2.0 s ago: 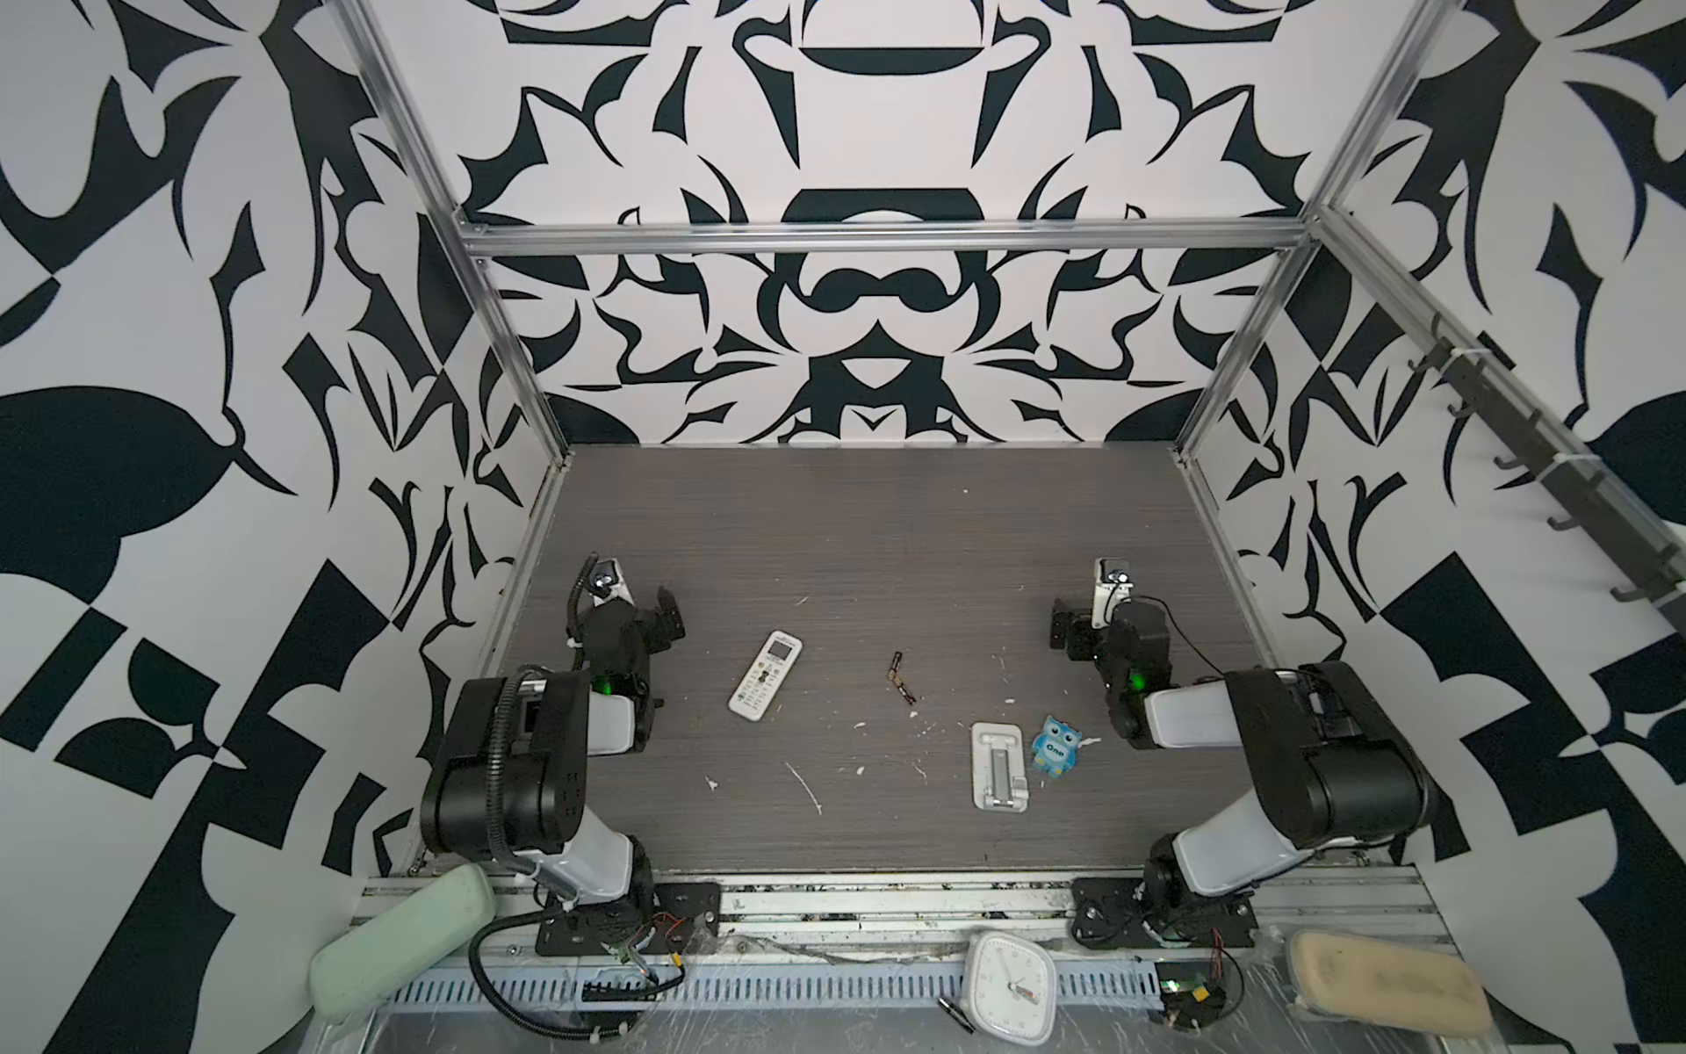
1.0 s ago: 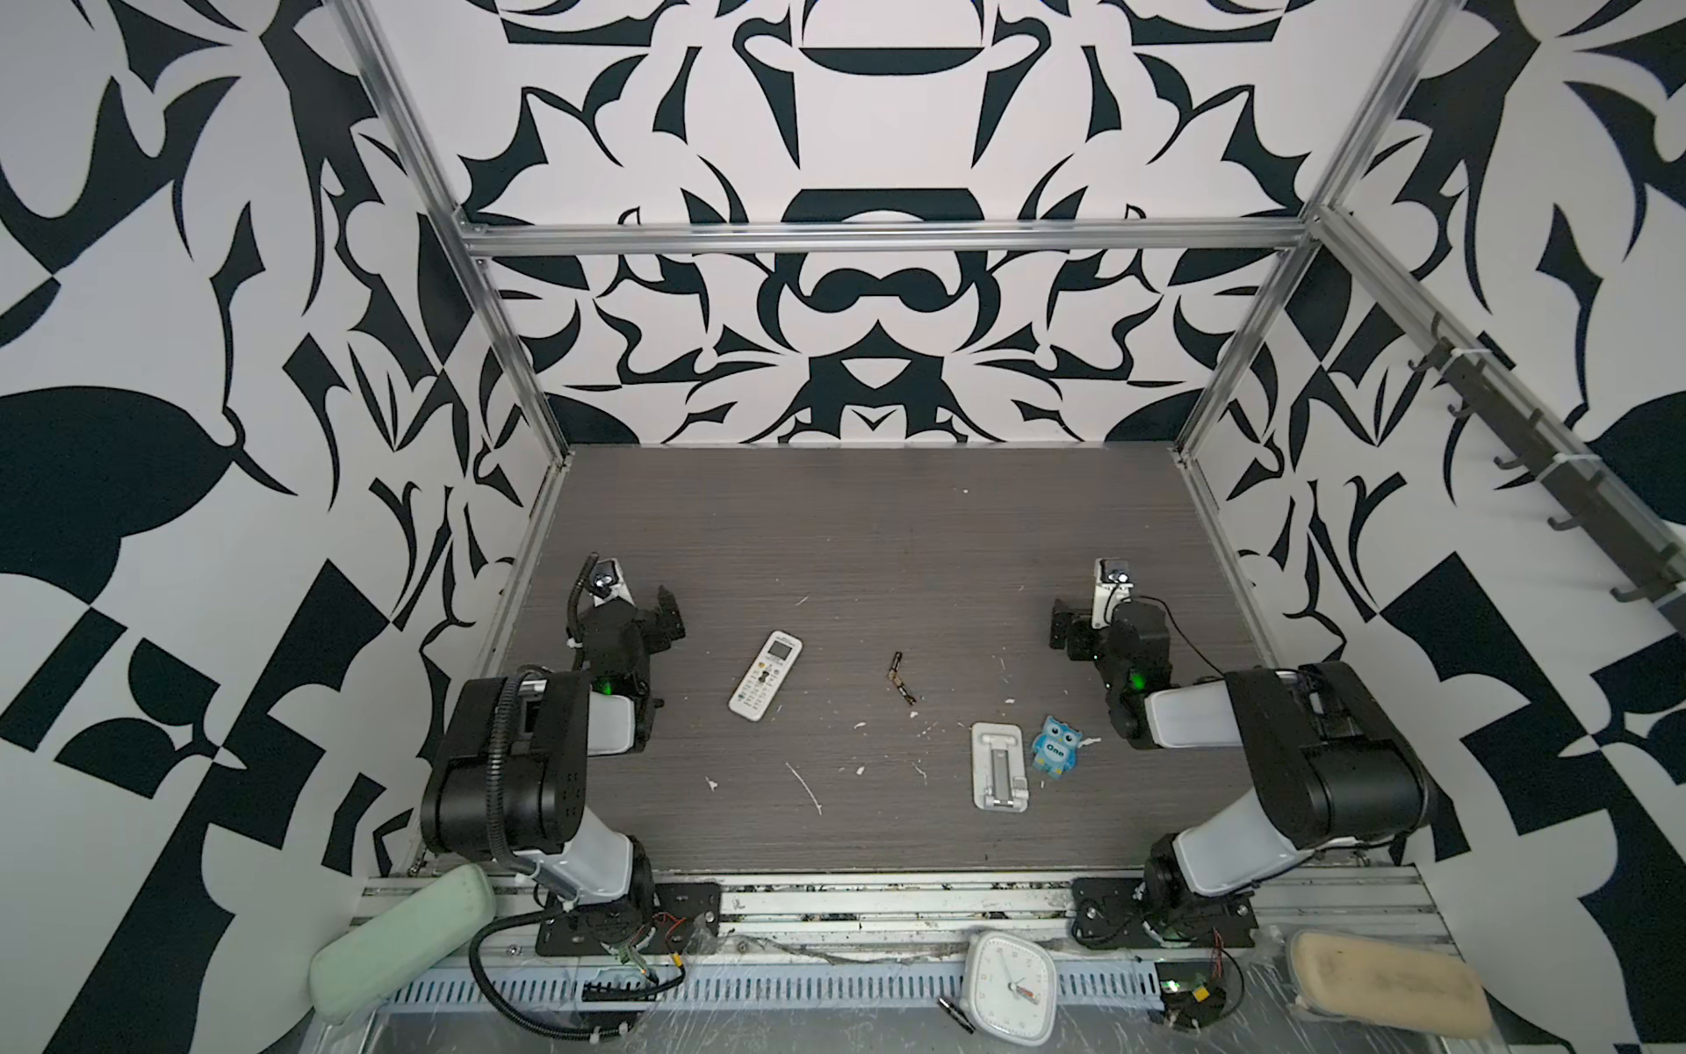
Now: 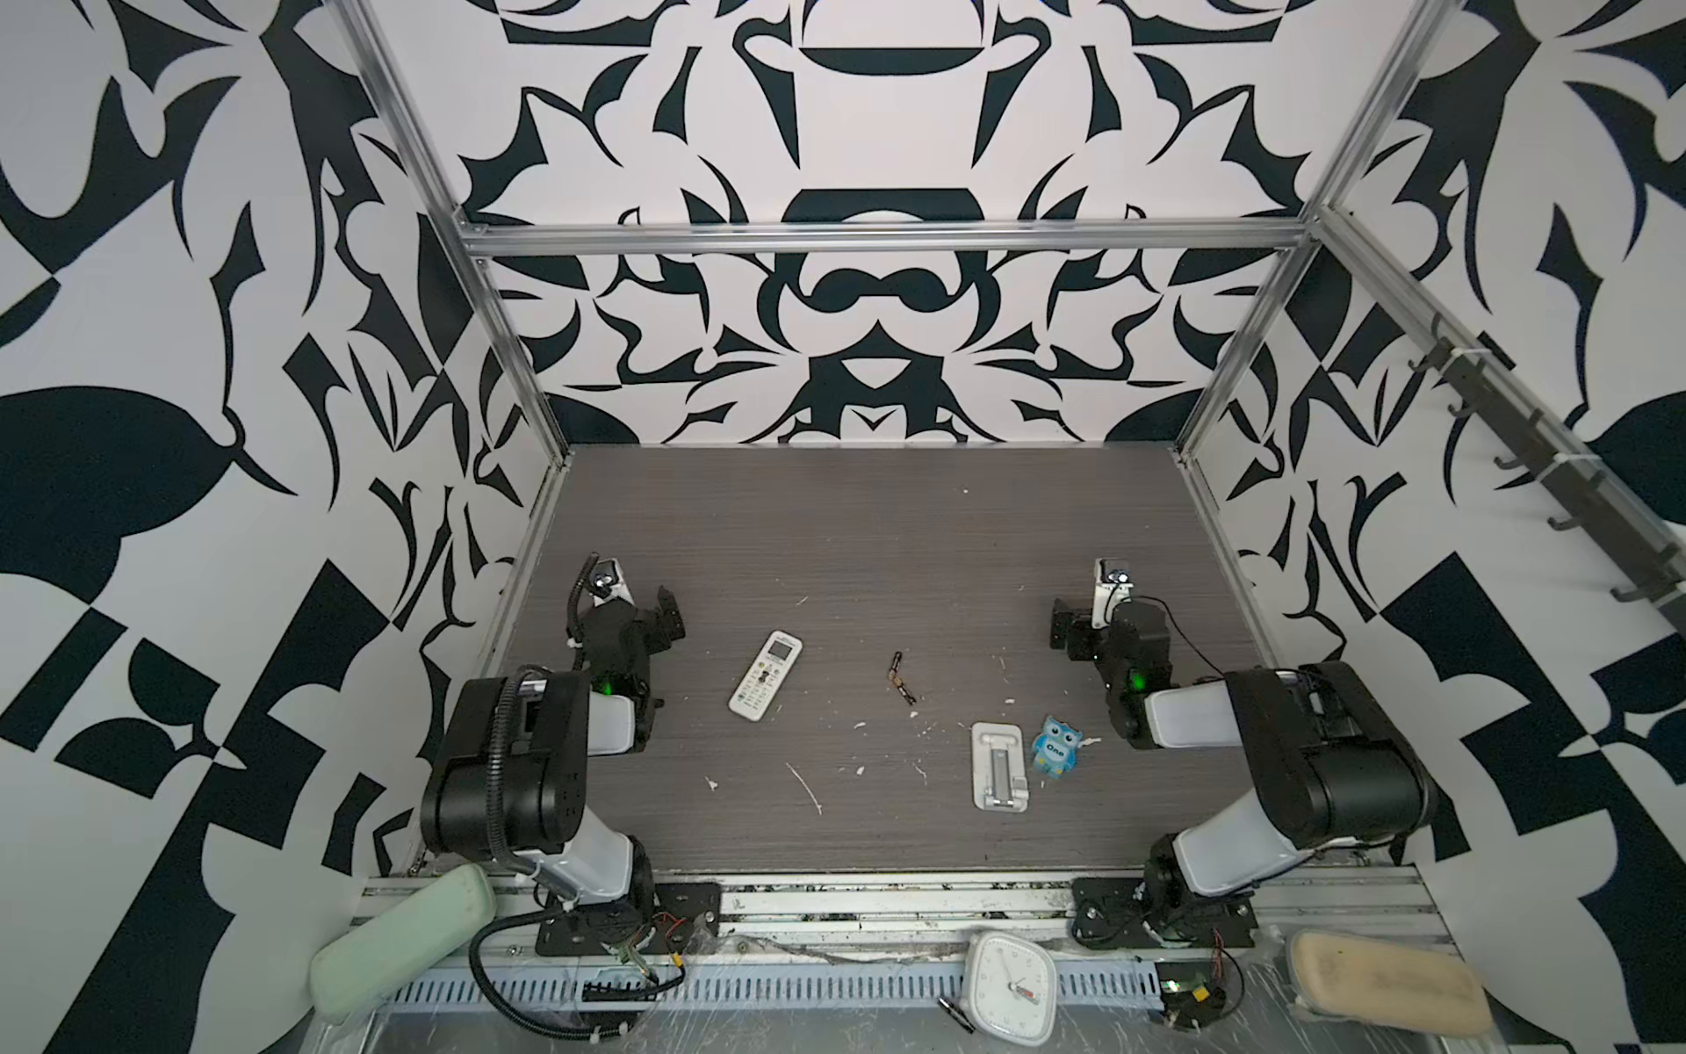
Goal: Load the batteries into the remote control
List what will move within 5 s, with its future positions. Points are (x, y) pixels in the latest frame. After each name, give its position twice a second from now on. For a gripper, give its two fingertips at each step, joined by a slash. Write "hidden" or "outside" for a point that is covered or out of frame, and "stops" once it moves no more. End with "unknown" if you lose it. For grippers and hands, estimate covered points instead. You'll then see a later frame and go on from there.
robot's left gripper: (594, 607)/(659, 589) (594, 607)/(659, 589) (594, 607)/(659, 589) (594, 607)/(659, 589) (594, 607)/(659, 589) (594, 607)/(659, 589) (594, 607)/(659, 589) (589, 552)/(657, 529) (734, 610)/(795, 588) (748, 654)/(814, 647) (746, 659)/(812, 660)
robot's right gripper: (1059, 603)/(1124, 602) (1059, 603)/(1124, 602) (1059, 603)/(1123, 602) (1058, 603)/(1123, 602) (1058, 603)/(1123, 602) (1059, 603)/(1123, 602) (1059, 603)/(1124, 602) (1086, 517)/(1158, 533) (966, 590)/(1033, 580) (935, 602)/(995, 580) (926, 610)/(983, 588)

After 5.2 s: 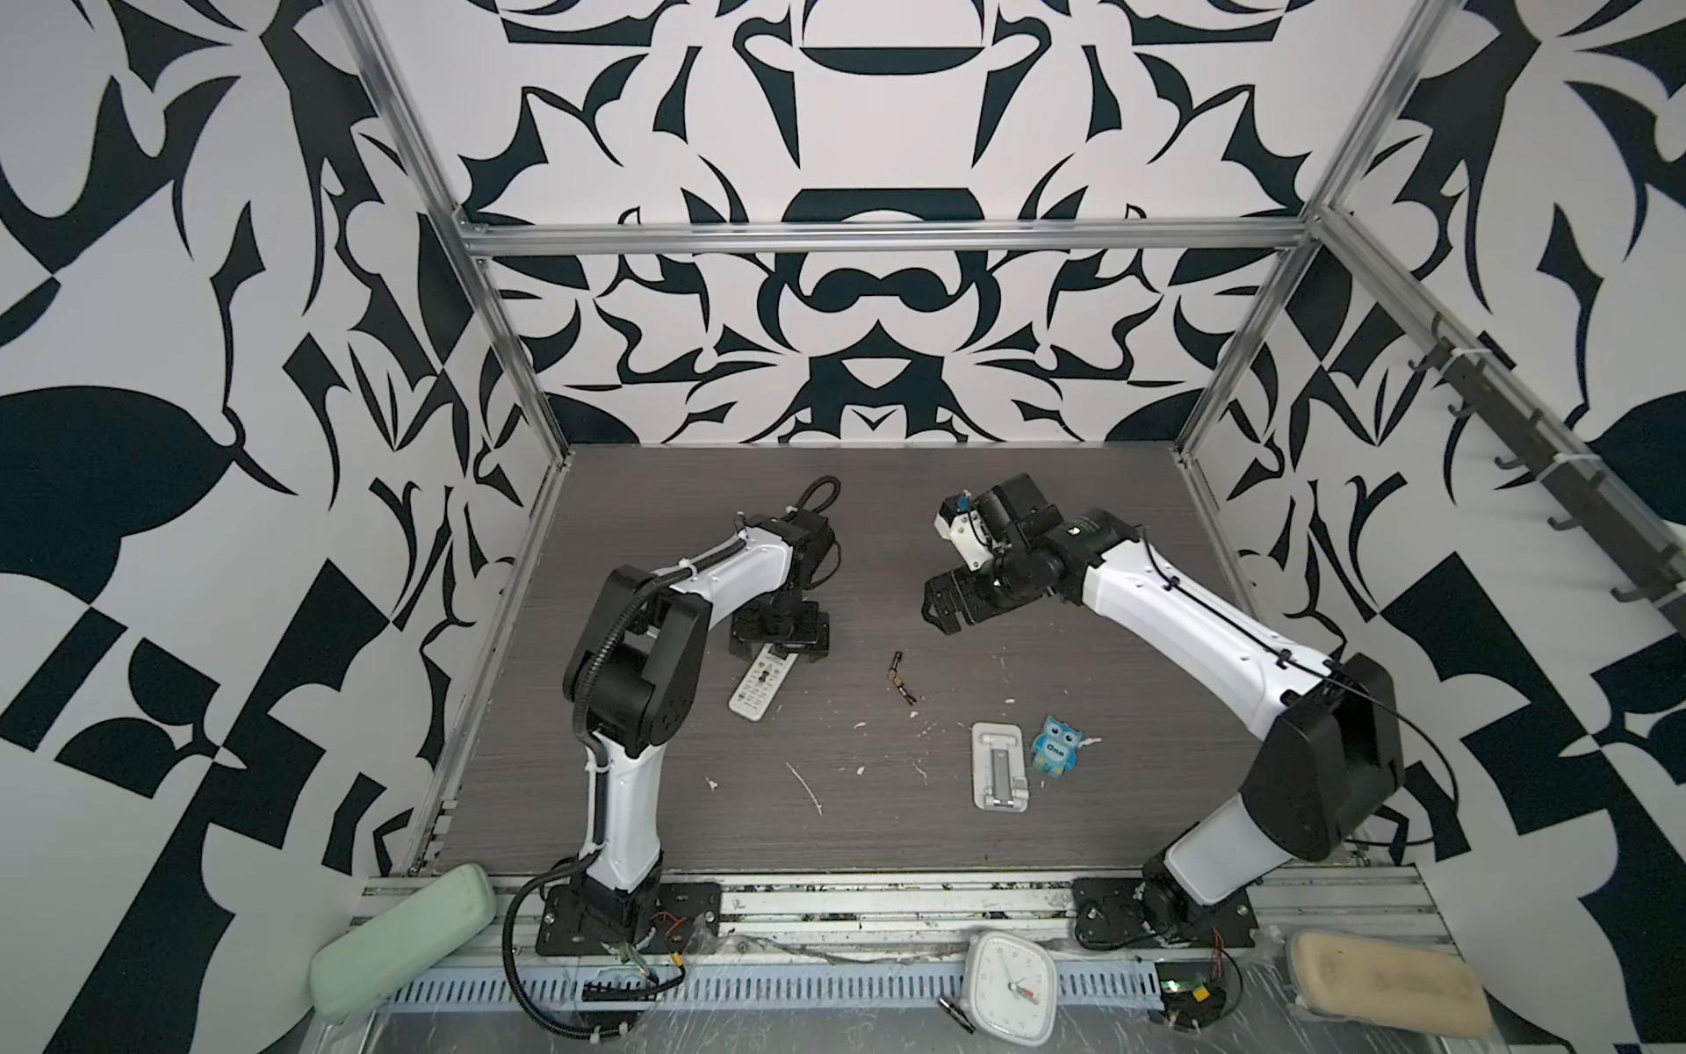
white remote control: (767, 675) (783, 645) (800, 615) (822, 590) (845, 566) (852, 538) (856, 526) (860, 520) (877, 515) (911, 516) (918, 524)
robot's left gripper: (751, 657)/(811, 659) (767, 657)/(801, 658) (786, 627)/(819, 621) (825, 556)/(843, 546) (838, 533)/(848, 528) (845, 499)/(853, 495) (848, 489)/(855, 484) (851, 482)/(856, 479) (834, 487)/(855, 470) (826, 502)/(865, 481) (859, 507)/(895, 489)
robot's right gripper: (926, 615)/(982, 593) (925, 615)/(979, 593) (925, 599)/(972, 579) (920, 609)/(955, 562) (869, 583)/(890, 556) (860, 587)/(868, 565) (850, 571)/(854, 552) (851, 561)/(853, 554) (868, 554)/(876, 544) (907, 556)/(932, 532) (913, 556)/(940, 533)

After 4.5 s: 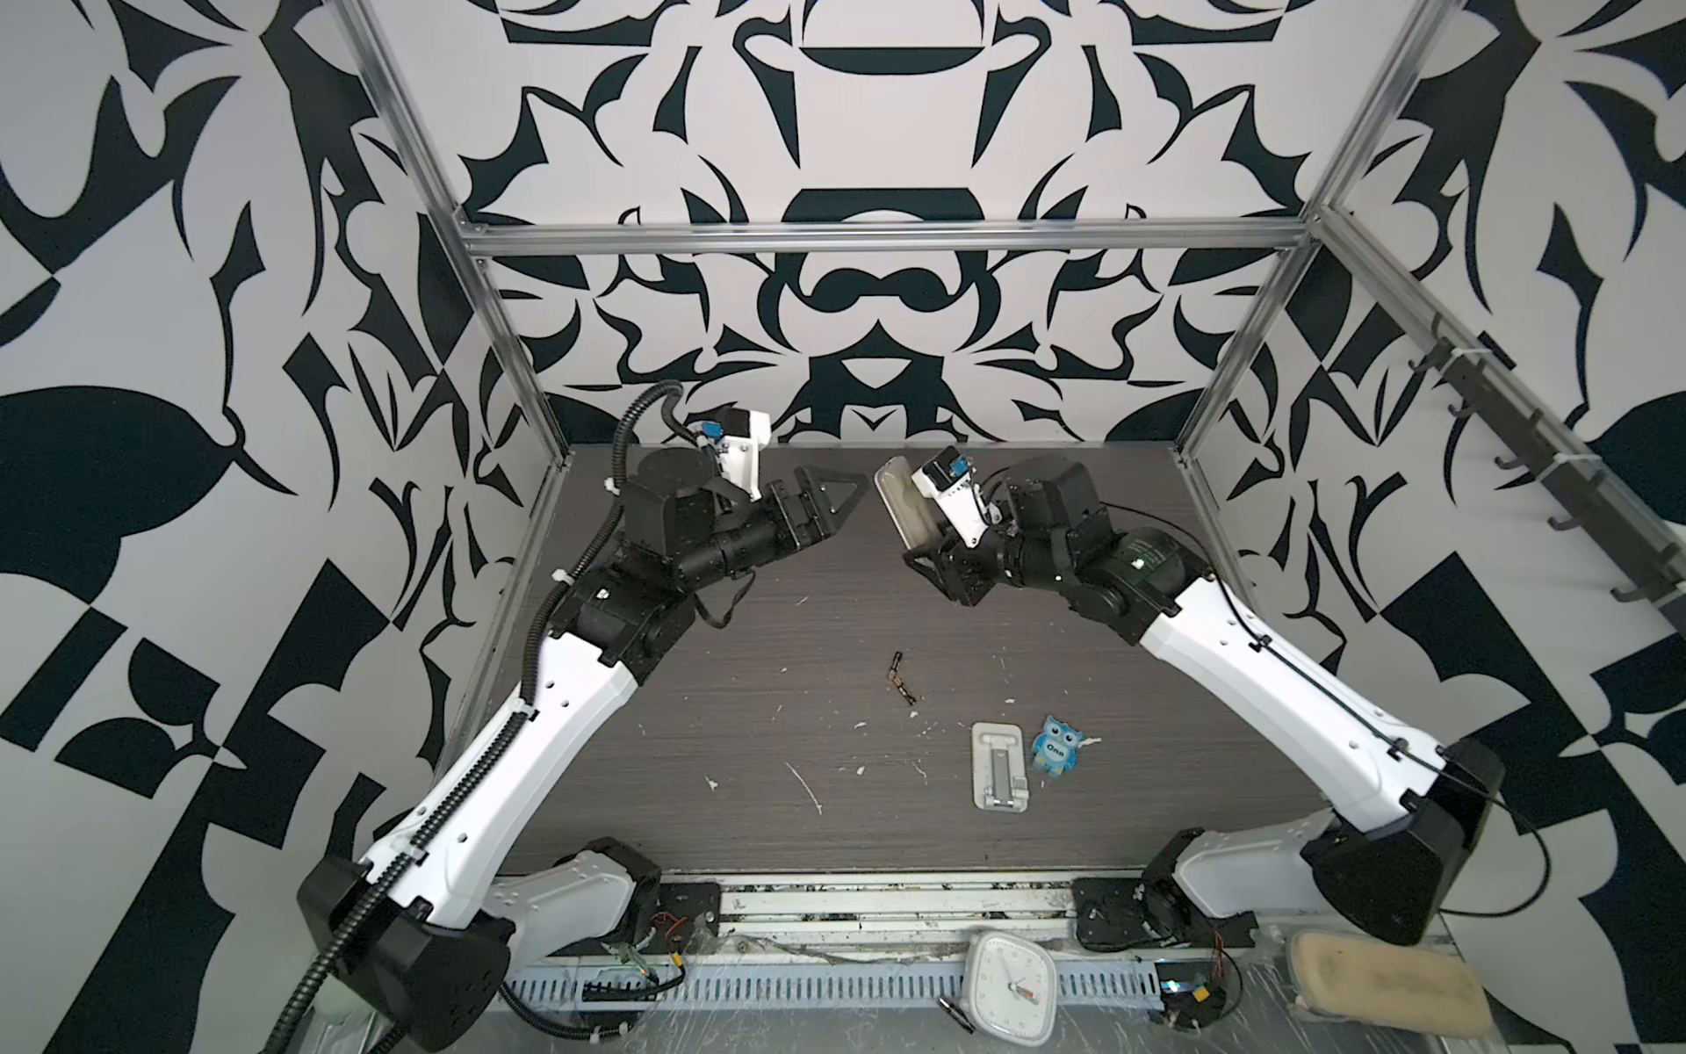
white remote control: (911, 516) (918, 524) (922, 530) (921, 532) (905, 542) (851, 577) (840, 621) stops
battery cover: (919, 538) (924, 544) (927, 549) (927, 551) (911, 562) (859, 603) (845, 648) stops
robot's left gripper: (827, 502)/(866, 481) (860, 507)/(895, 489) (883, 497)/(915, 482) (906, 487)/(923, 479) (890, 493)/(901, 488) (853, 532)/(863, 528) (846, 581)/(856, 576) (843, 592)/(854, 587) stops
robot's right gripper: (907, 556)/(932, 532) (913, 556)/(940, 533) (909, 560)/(936, 538) (907, 564)/(934, 543) (890, 588)/(933, 546) (916, 619)/(950, 566) (883, 656)/(911, 592) (862, 673)/(885, 604) stops

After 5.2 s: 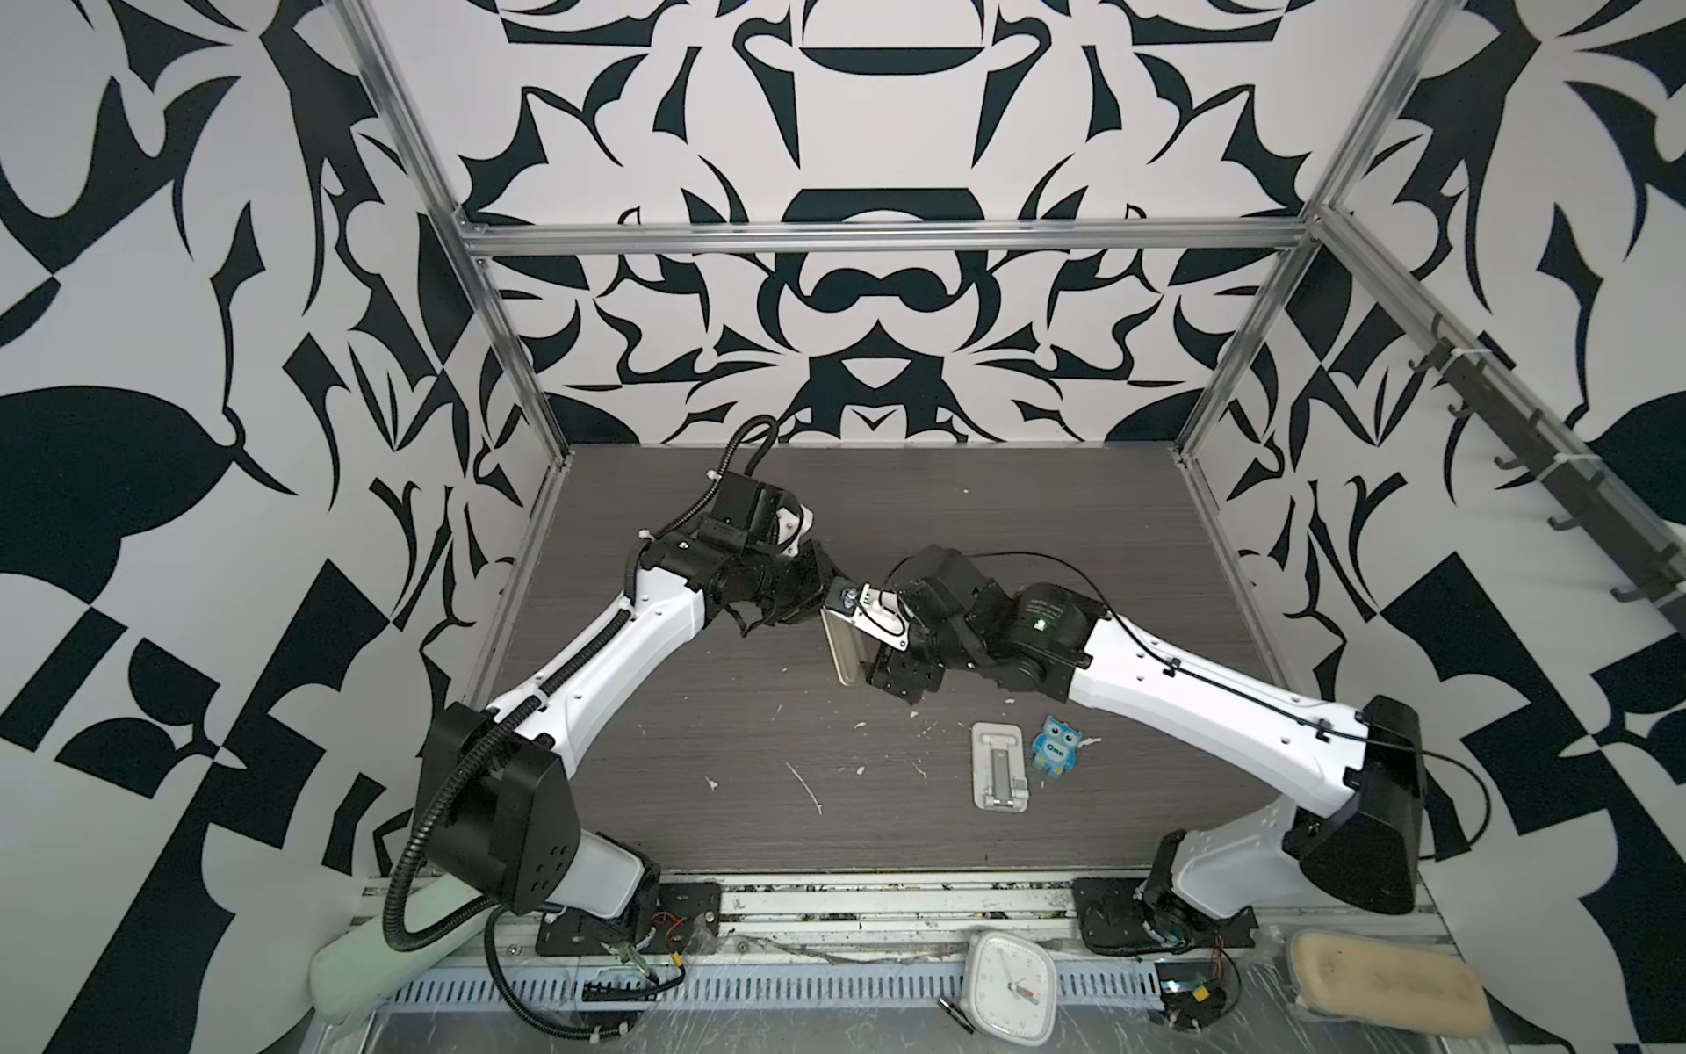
white remote control: (846, 632) (847, 629) (851, 627) (857, 634) (859, 645) (861, 659) (864, 675) stops
battery cover: (851, 659) (853, 655) (856, 653) (864, 660) (865, 669) (866, 683) (867, 699) stops
robot's left gripper: (847, 599)/(858, 592) (846, 600)/(857, 593) (851, 592)/(862, 585) (858, 601)/(869, 594) (859, 611)/(870, 604) (869, 622)/(880, 616) (880, 636)/(888, 631) stops
robot's right gripper: (867, 666)/(891, 597) (865, 669)/(889, 600) (873, 658)/(899, 590) (878, 635)/(905, 574) (881, 655)/(911, 588) (868, 692)/(894, 621) (876, 704)/(902, 632) (873, 719)/(893, 643) (869, 698)/(893, 621) stops

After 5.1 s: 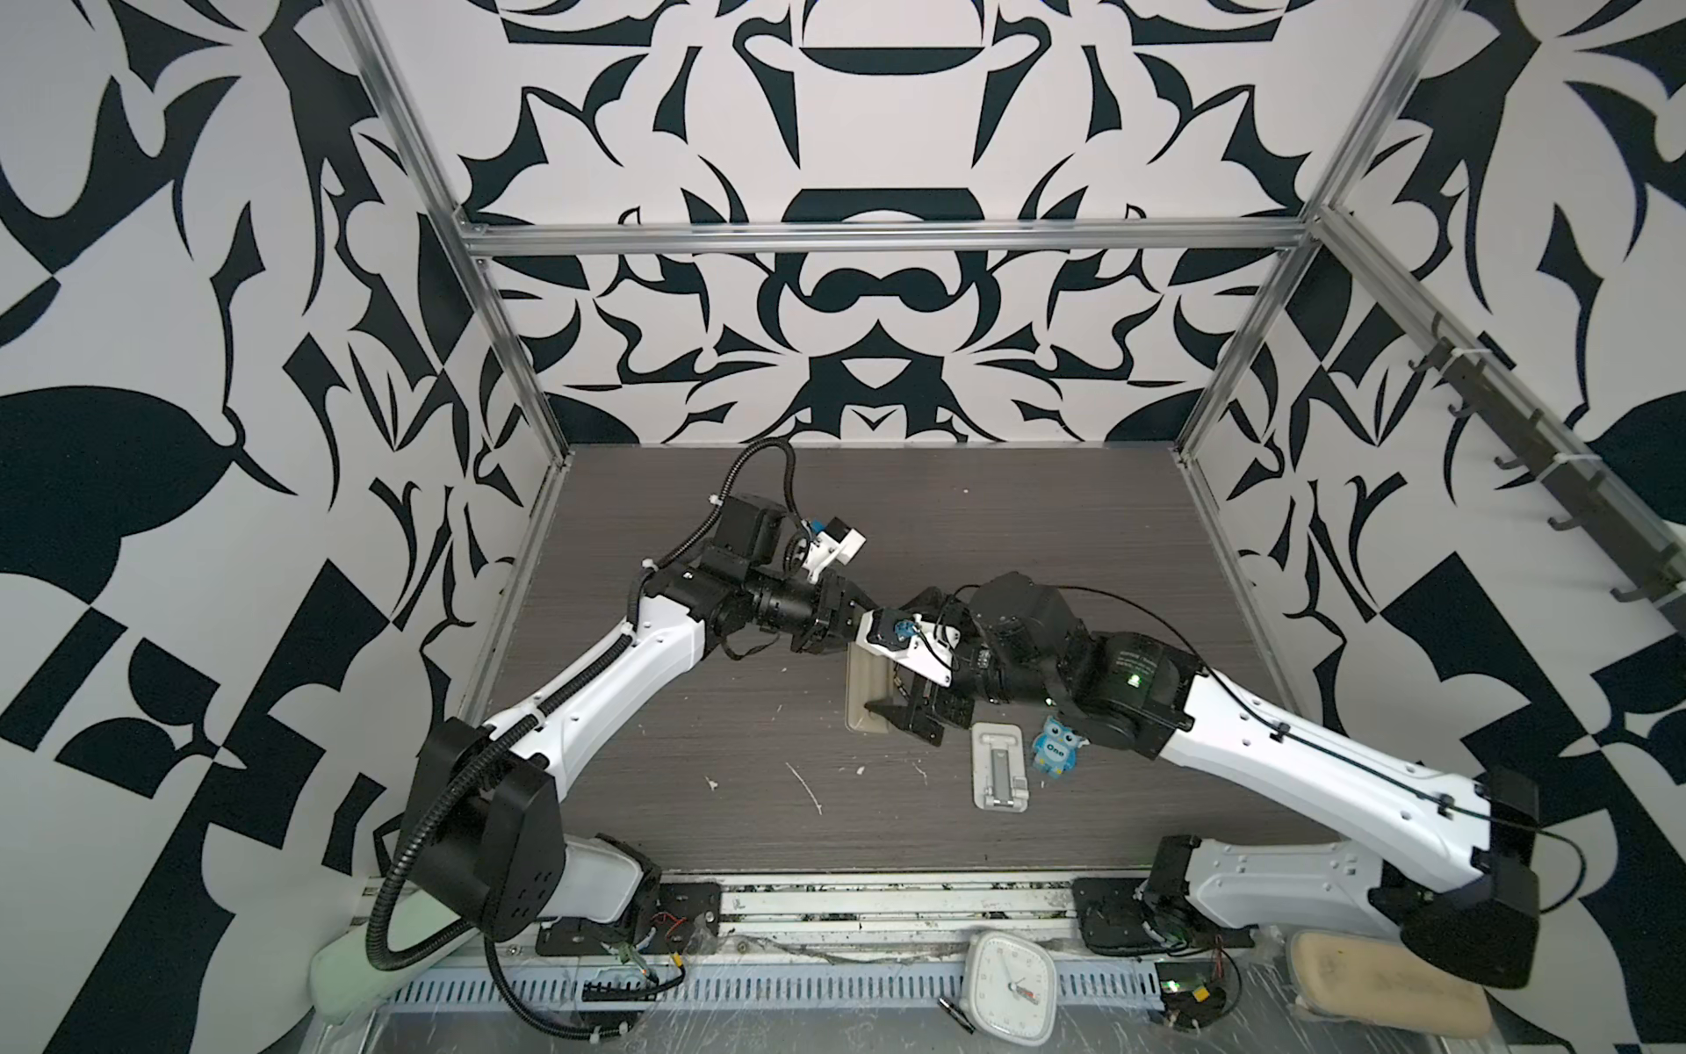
robot's left gripper: (891, 637)/(898, 631) (892, 640)/(899, 634) (893, 646)/(899, 640) (893, 648)/(899, 642) (892, 648)/(899, 642) (890, 642)/(897, 636) (888, 630)/(895, 625) (885, 629)/(893, 623) (867, 625)/(875, 619) stops
robot's right gripper: (868, 706)/(889, 621) (868, 706)/(892, 622) (869, 712)/(891, 627) (868, 714)/(891, 630) (870, 721)/(891, 637) (871, 709)/(894, 625) (873, 695)/(898, 611) (876, 688)/(902, 605) (877, 669)/(907, 589) (873, 678)/(901, 596) (866, 689)/(891, 606)

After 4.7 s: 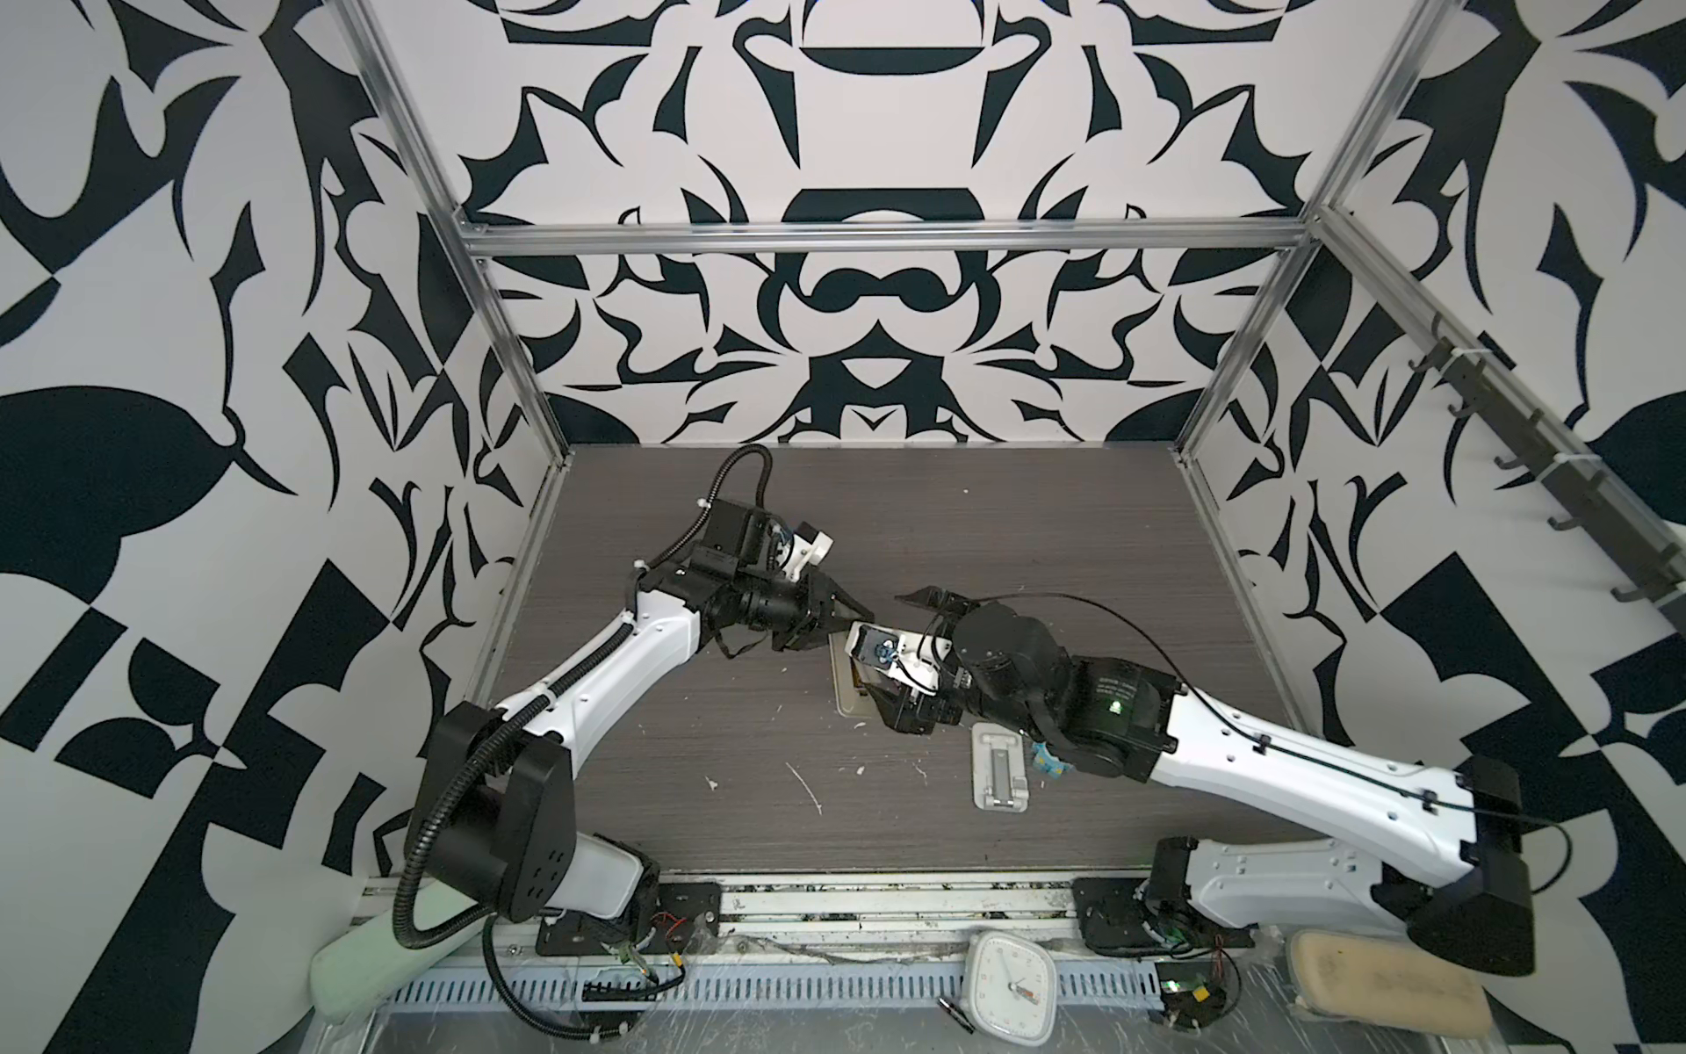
white remote control: (851, 661) (847, 660) (843, 659) (843, 653) (842, 653) (843, 649) (844, 645) (845, 641) (832, 646) (795, 664) (785, 685)
battery cover: (859, 688) (855, 686) (851, 685) (851, 680) (850, 679) (852, 676) (856, 672) (860, 689) (862, 770) stops
robot's left gripper: (865, 629)/(873, 622) (851, 625)/(860, 618) (851, 624)/(859, 616) (851, 619)/(859, 612) (851, 621)/(859, 613) (852, 613)/(860, 606) (853, 609)/(861, 601) (853, 603)/(861, 595) (830, 611)/(838, 602) (789, 630)/(798, 621) (775, 653)/(783, 645)
robot's right gripper: (871, 680)/(899, 598) (863, 694)/(887, 610) (857, 702)/(880, 619) (856, 698)/(882, 618) (858, 694)/(885, 619) (855, 702)/(876, 635) (861, 698)/(876, 647) (865, 688)/(875, 657) (866, 688)/(880, 647) (894, 655)/(926, 610) (903, 684)/(938, 652)

